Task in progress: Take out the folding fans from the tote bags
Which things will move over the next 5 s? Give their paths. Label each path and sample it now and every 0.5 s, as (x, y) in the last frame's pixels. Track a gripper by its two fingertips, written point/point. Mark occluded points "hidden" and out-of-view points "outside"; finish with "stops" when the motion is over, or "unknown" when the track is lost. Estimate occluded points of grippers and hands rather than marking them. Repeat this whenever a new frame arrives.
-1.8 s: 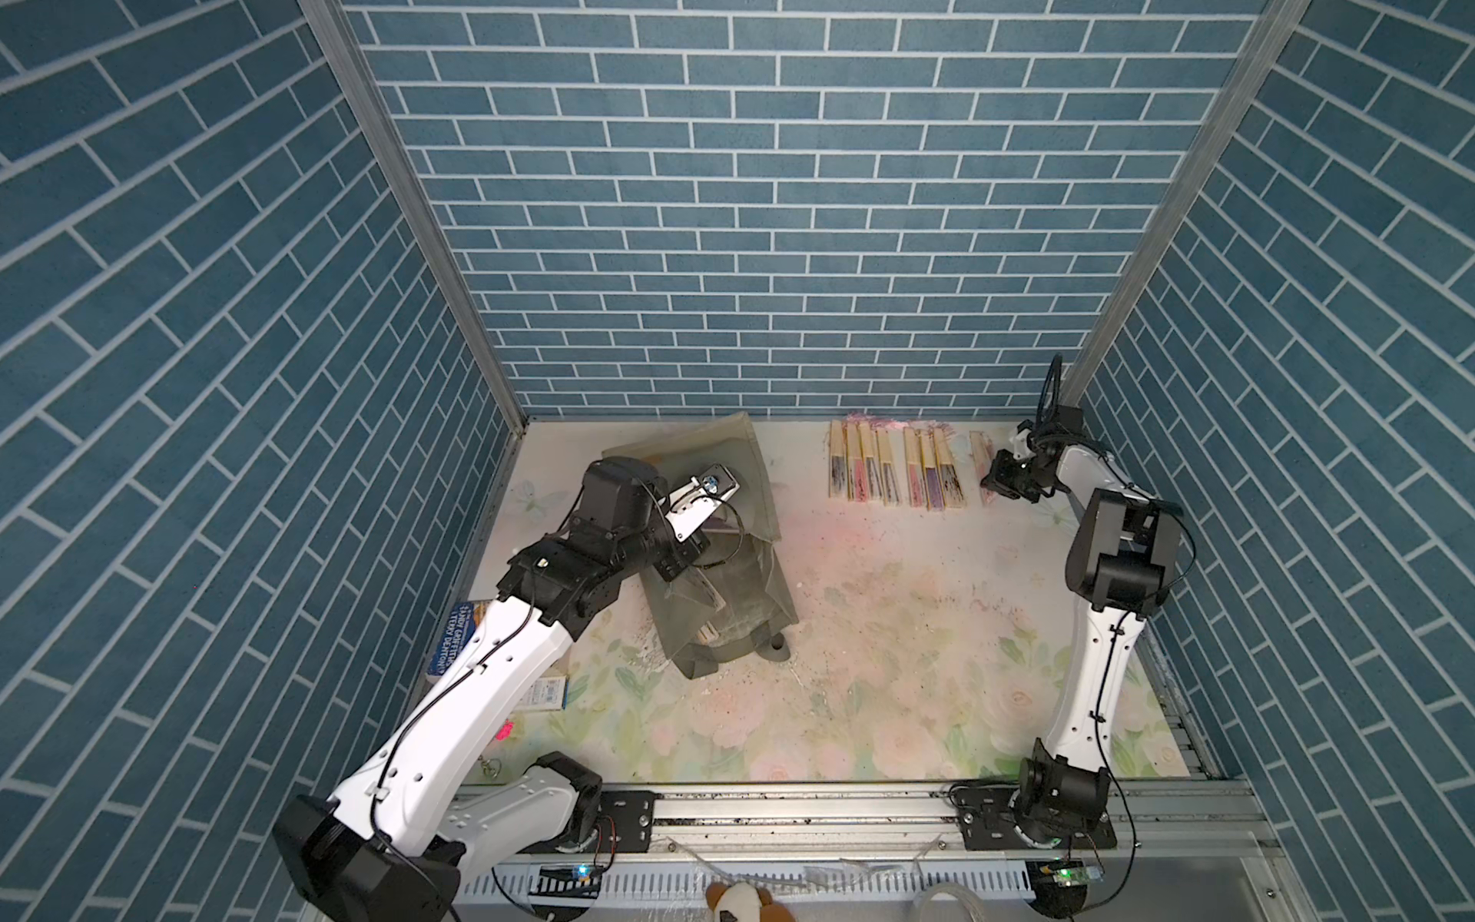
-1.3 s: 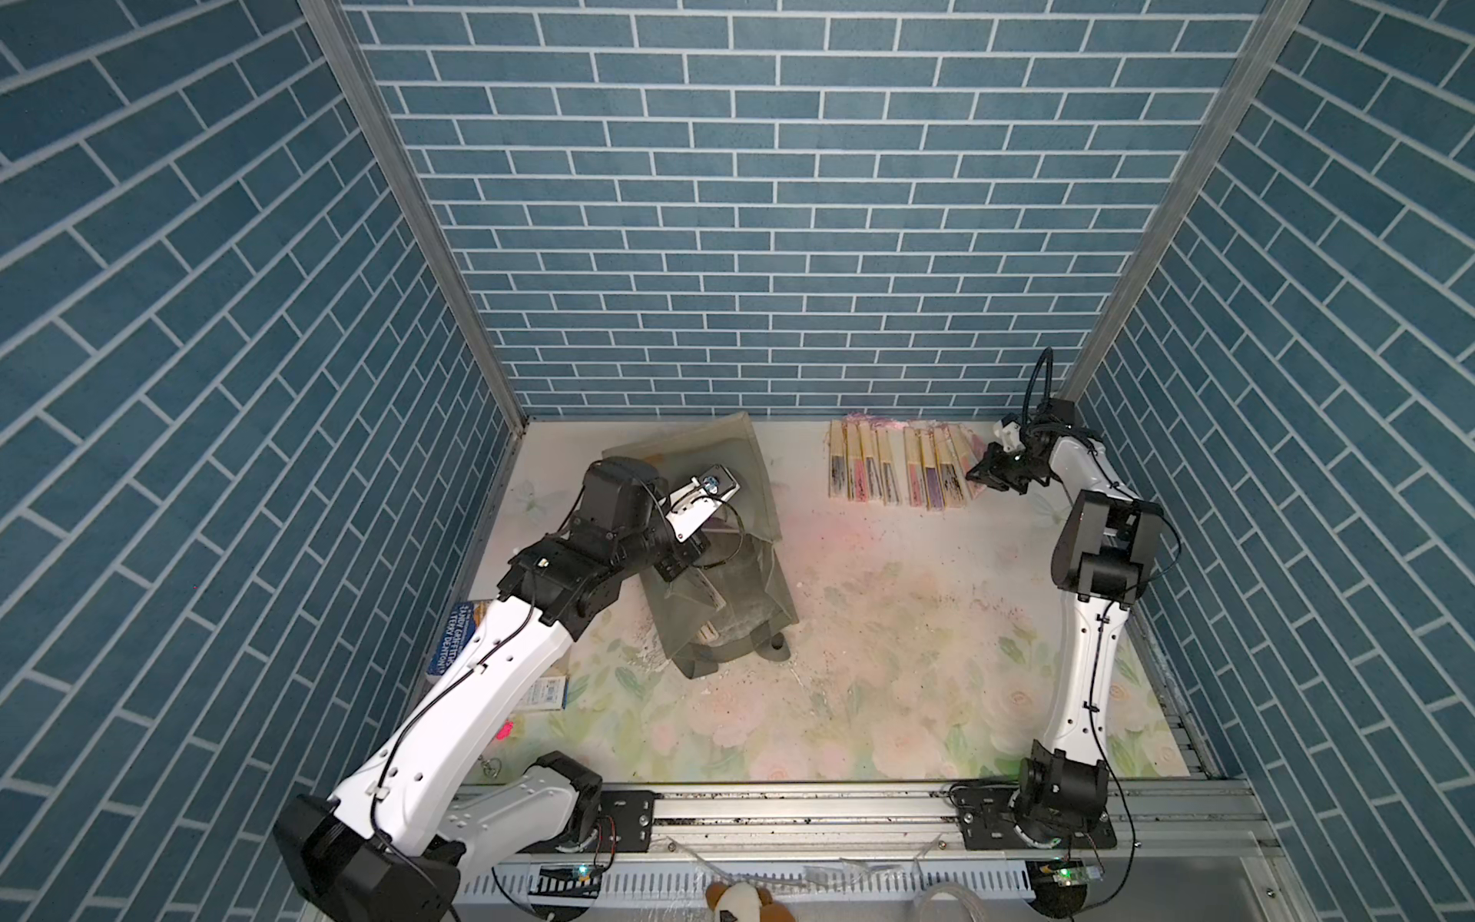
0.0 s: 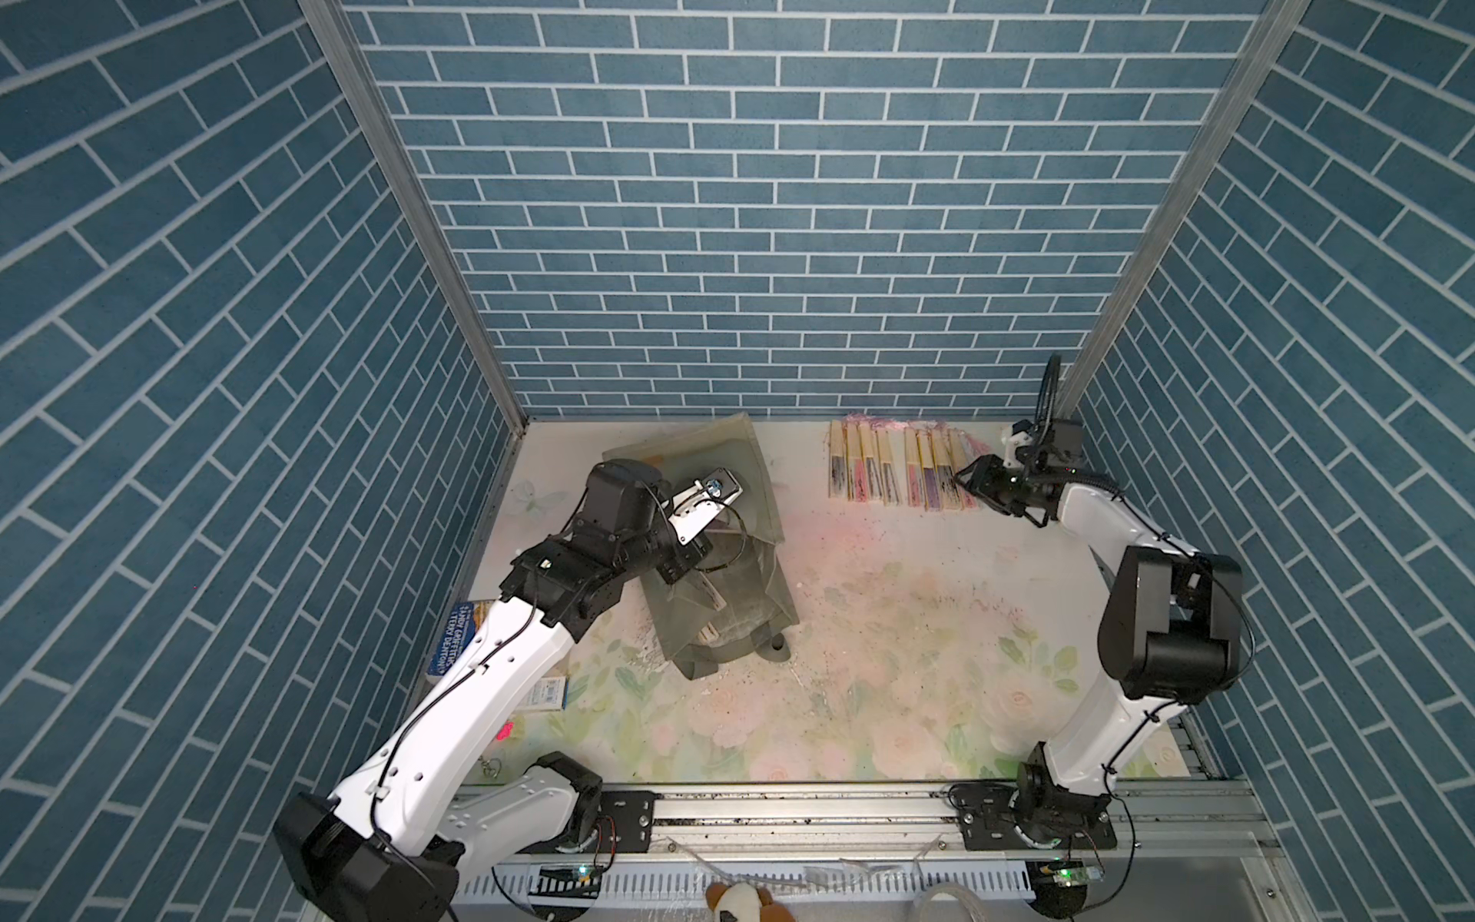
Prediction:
olive green tote bag: (703, 544) (703, 544) (703, 544) (699, 544) (675, 536) (660, 536) (667, 542) (673, 545) (668, 547) stops
robot's right gripper: (953, 478)/(971, 489) (844, 577)/(853, 577) (758, 665)/(764, 660) (725, 625)/(729, 621) (696, 603)/(718, 587) (683, 605)/(706, 591) (700, 617)/(708, 611) (717, 621)/(723, 618) (718, 624)/(736, 613) (710, 608)/(734, 597) (706, 623)/(720, 618)

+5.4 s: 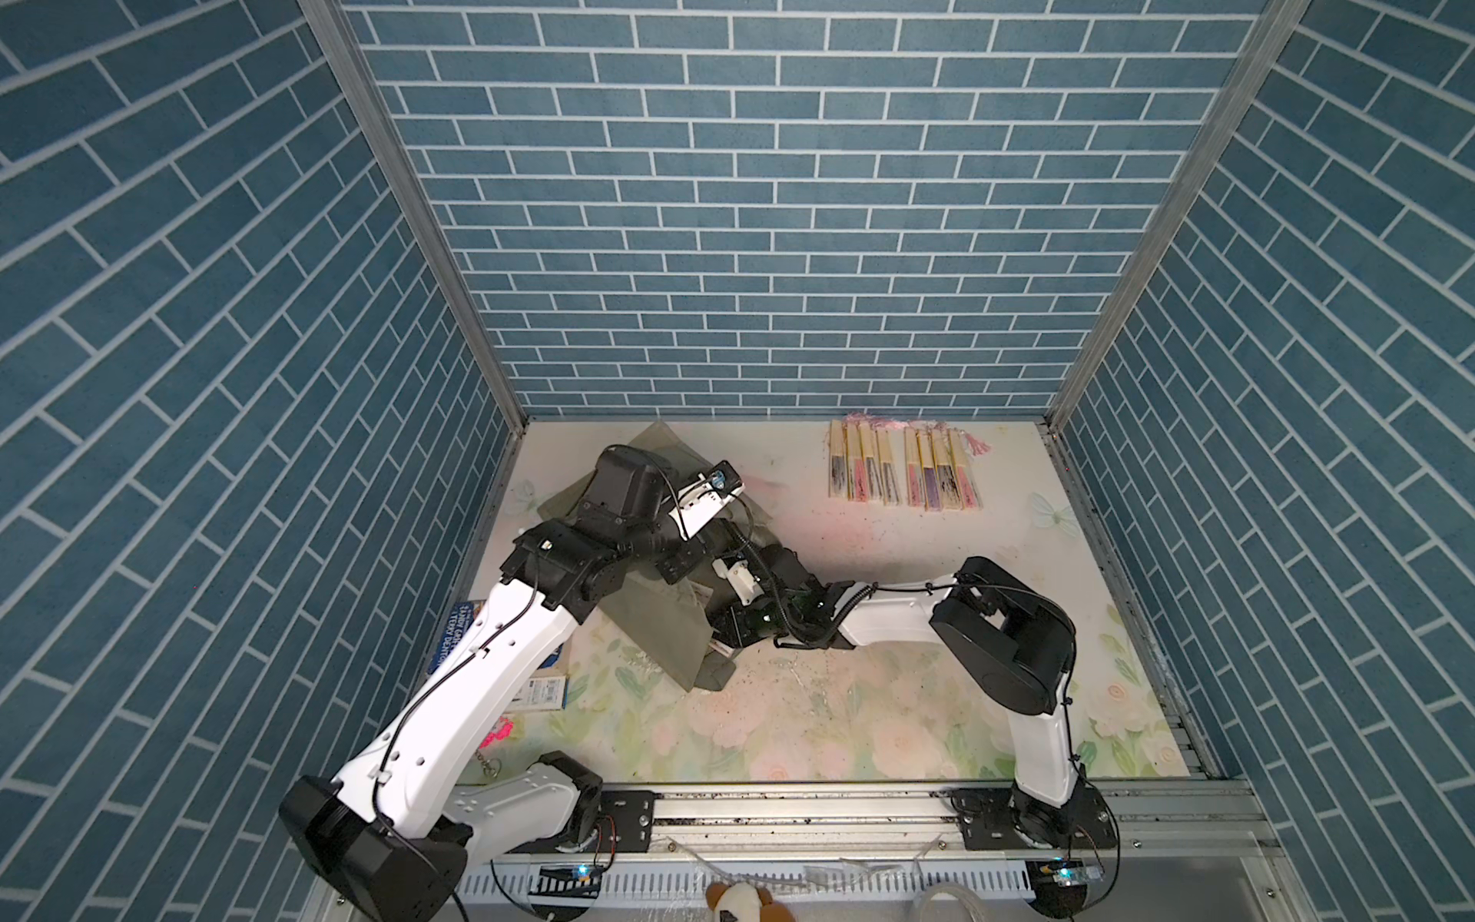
bamboo fan with pink tassel: hidden hidden hidden hidden (712, 599) (733, 620) (762, 654) (799, 664) (852, 634) (863, 584) (847, 563)
robot's right gripper: (704, 632)/(714, 628) (700, 631)/(712, 628) (698, 633)/(718, 627) (699, 646)/(716, 635) (718, 647)/(728, 639) (757, 669)/(767, 660) (788, 690)/(798, 681) (837, 719)/(846, 711) (879, 694)/(890, 688) (875, 597)/(888, 596) (853, 603)/(865, 603)

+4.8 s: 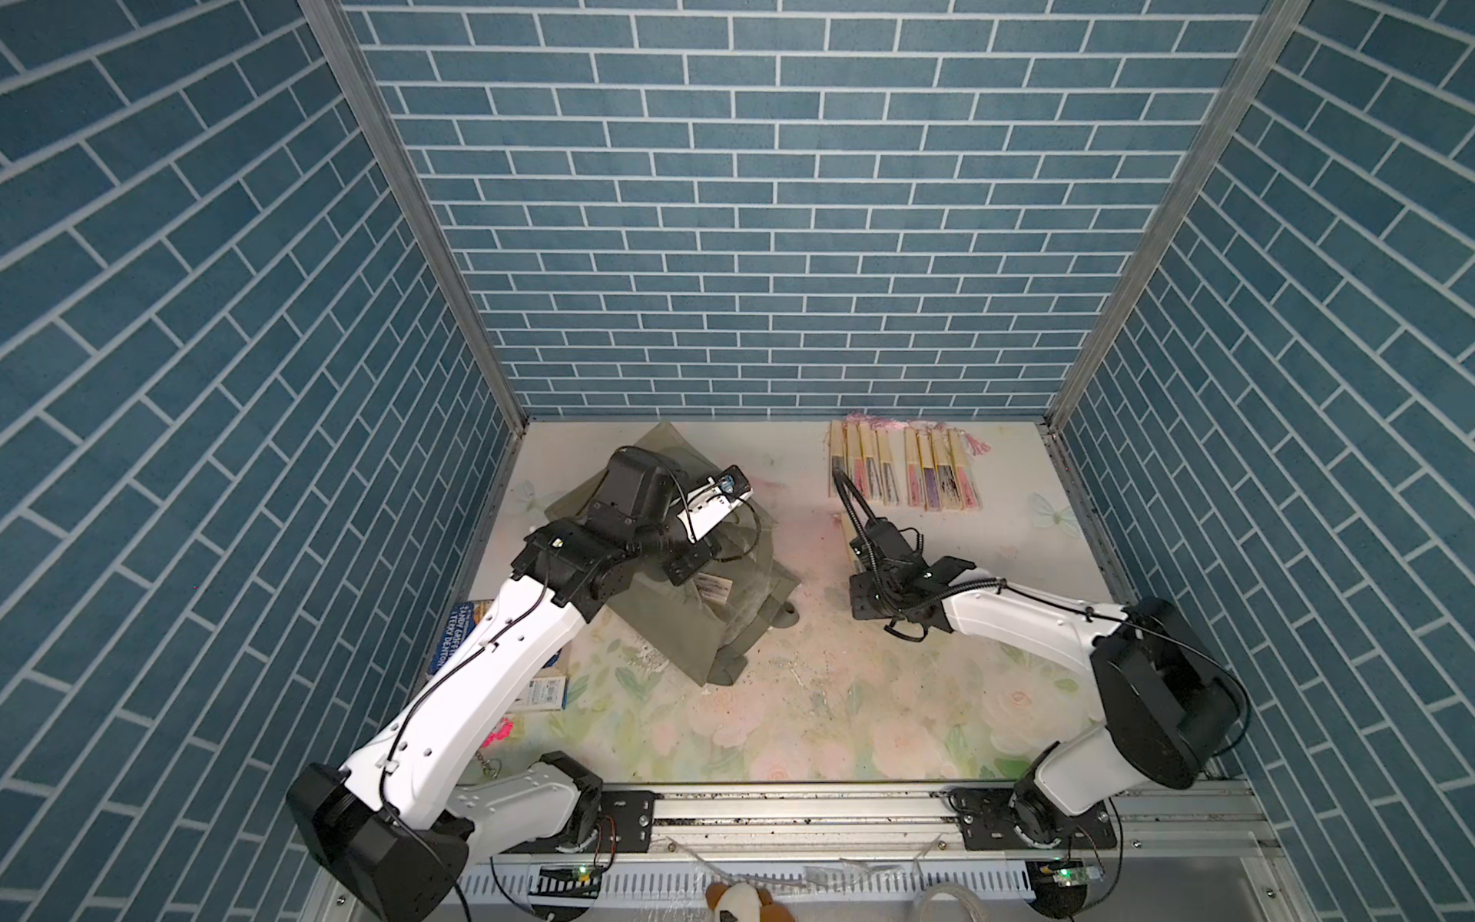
robot's right gripper: (859, 595)/(872, 594) (840, 596)/(852, 596) (835, 589)/(860, 588) (771, 655)/(782, 643) (737, 650)/(746, 633) (705, 610)/(727, 577) (697, 597)/(721, 562) (692, 589)/(703, 575) (727, 626)/(728, 624) (751, 636)/(753, 633) (730, 638)/(749, 618)

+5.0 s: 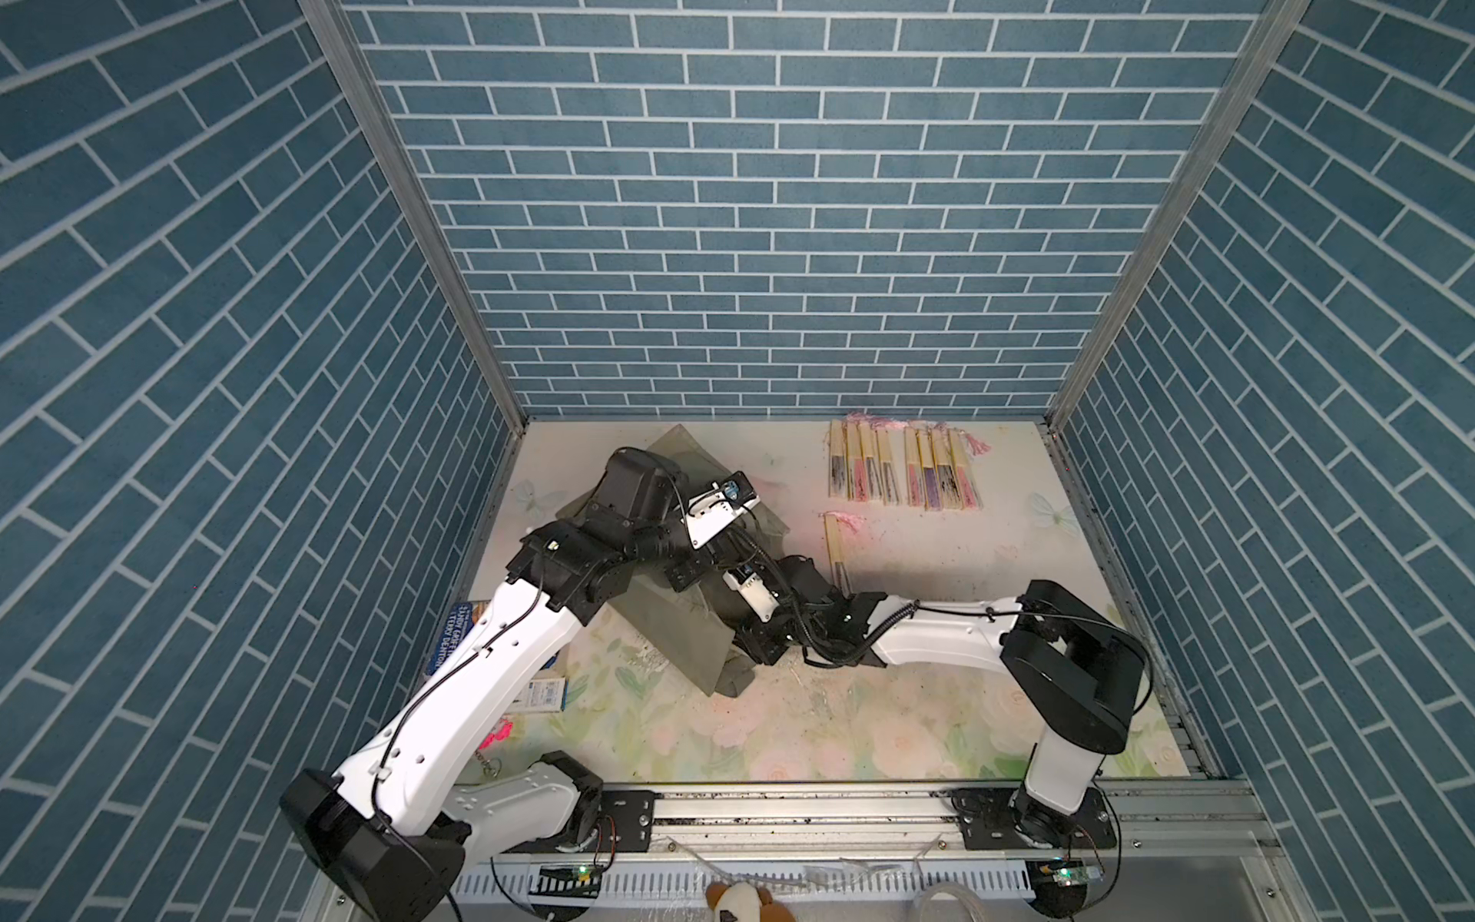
bamboo fan with grey folds: hidden hidden hidden hidden hidden (748, 665) (762, 675) (777, 685) (826, 662) (852, 610) (878, 558)
robot's right gripper: (730, 638)/(749, 618) (718, 642)/(734, 625) (736, 654)/(743, 647) (746, 679)/(759, 667) (757, 693)/(770, 681) (746, 693)/(755, 688) (753, 695)/(756, 694) (803, 714)/(805, 713) (861, 690)/(862, 688) (886, 576)/(888, 576) (883, 585)/(885, 585)

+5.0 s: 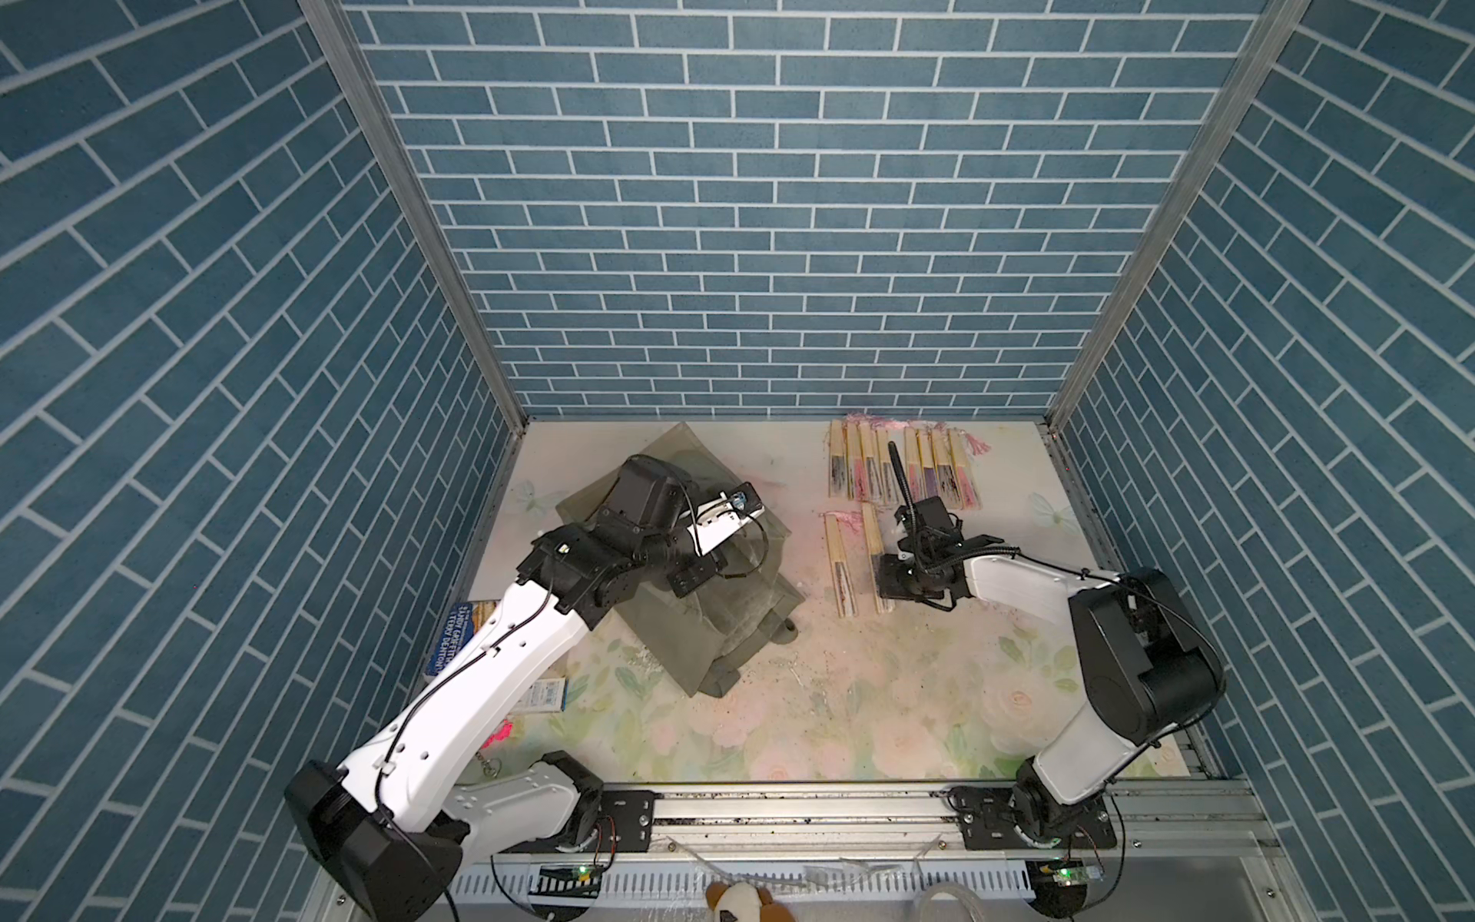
olive green tote bag: (680, 558) (681, 559) (683, 561) (685, 564) (688, 572) (690, 573) (691, 572) (691, 572) (693, 558) (707, 559) (725, 562)
robot's right gripper: (883, 585)/(885, 585) (865, 584)/(876, 585) (852, 581)/(864, 578) (787, 675)/(790, 669) (729, 656)/(730, 654) (697, 605)/(708, 588) (684, 613)/(694, 580) (684, 600)/(688, 567) (681, 563)/(684, 549) (707, 564)/(708, 563) (719, 581)/(720, 580)

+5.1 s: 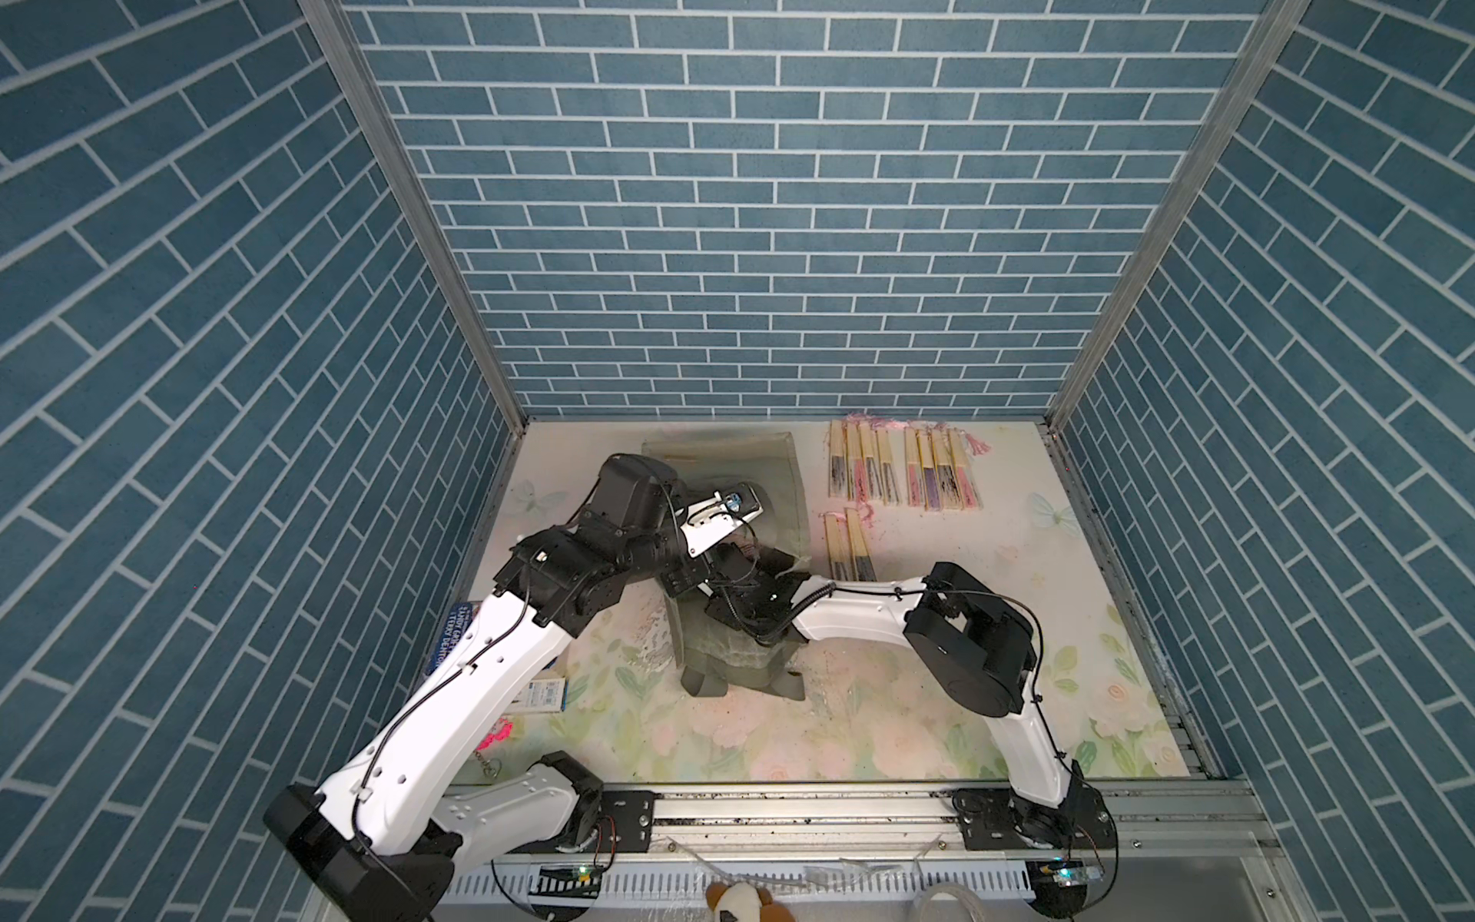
olive green tote bag: (728, 562) (727, 567) (723, 571) (724, 576) (720, 574) (717, 571) (714, 568) (705, 564) stops
bamboo fan with purple folds: hidden hidden hidden (733, 604) (731, 610) (726, 620) (725, 630) (761, 606) (838, 537) (902, 524) (891, 553)
robot's left gripper: (722, 535)/(722, 536) (720, 531)/(720, 532) (716, 534)/(716, 535) (702, 540)/(702, 541) (698, 538)/(699, 539) (690, 535)/(691, 535) (683, 526)/(684, 527) (677, 520)/(678, 521) (663, 502)/(664, 503) (686, 530)/(687, 531) (693, 541)/(694, 542)
robot's right gripper: (720, 581)/(720, 580) (713, 581)/(713, 580) (727, 592)/(727, 591) (737, 620)/(737, 619) (735, 617)/(735, 616) (744, 632)/(744, 630) (737, 637)/(738, 635) (763, 643)/(763, 640) (841, 546)/(842, 545) (903, 545)/(904, 545) (894, 554)/(896, 554)

